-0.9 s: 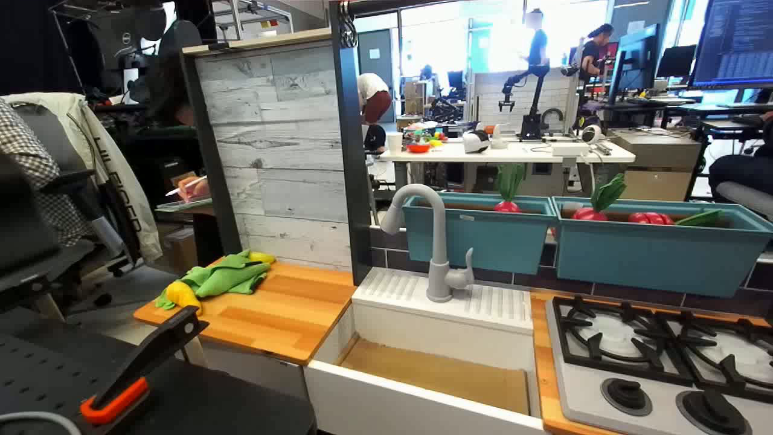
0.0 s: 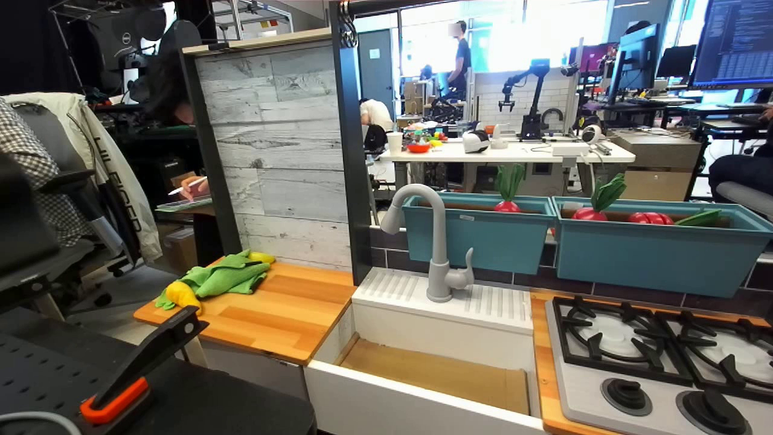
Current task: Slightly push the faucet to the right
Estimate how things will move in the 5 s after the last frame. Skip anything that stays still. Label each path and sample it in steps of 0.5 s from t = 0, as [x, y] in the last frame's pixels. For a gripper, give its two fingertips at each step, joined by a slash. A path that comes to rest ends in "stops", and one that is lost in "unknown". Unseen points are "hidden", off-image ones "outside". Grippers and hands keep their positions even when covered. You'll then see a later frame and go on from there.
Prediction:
gripper: outside outside outside [106, 72]/[96, 71] [189, 132]/[190, 119] [296, 138]/[288, 128] [359, 148]/[346, 138] [356, 164]/[348, 152] [361, 220]/[360, 202] [384, 220]/[383, 202] [401, 216]/[401, 198]

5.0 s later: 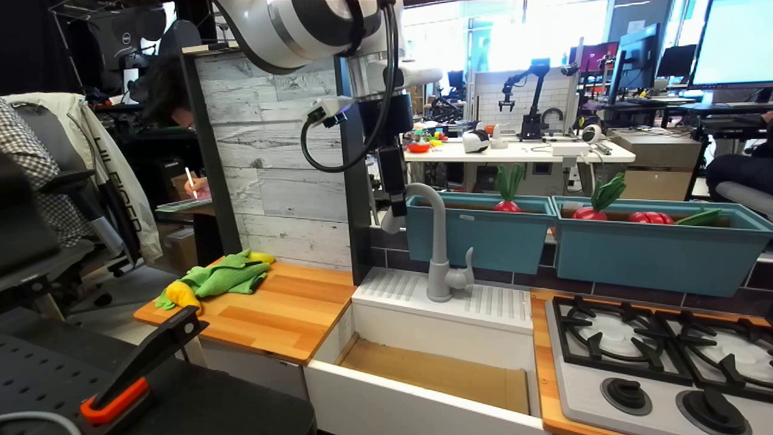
gripper: [401, 216]/[401, 198] [405, 222]/[404, 211] [404, 223]/[402, 210] [390, 227]/[384, 211] [393, 216]/[385, 200] [407, 210]/[399, 193] [405, 205]/[401, 197] [403, 203]/[401, 197] [401, 205]/[398, 200] [406, 232]/[401, 226] [413, 235]/[406, 229]

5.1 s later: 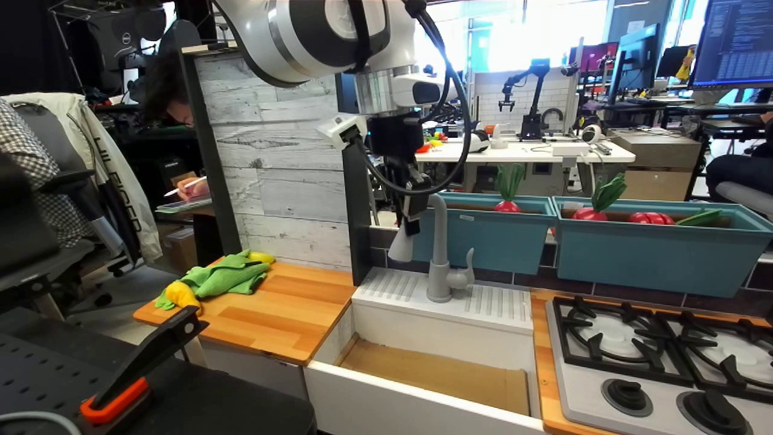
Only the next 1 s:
gripper: [413, 235]/[406, 229] [418, 238]/[405, 229] [426, 248]/[399, 229]

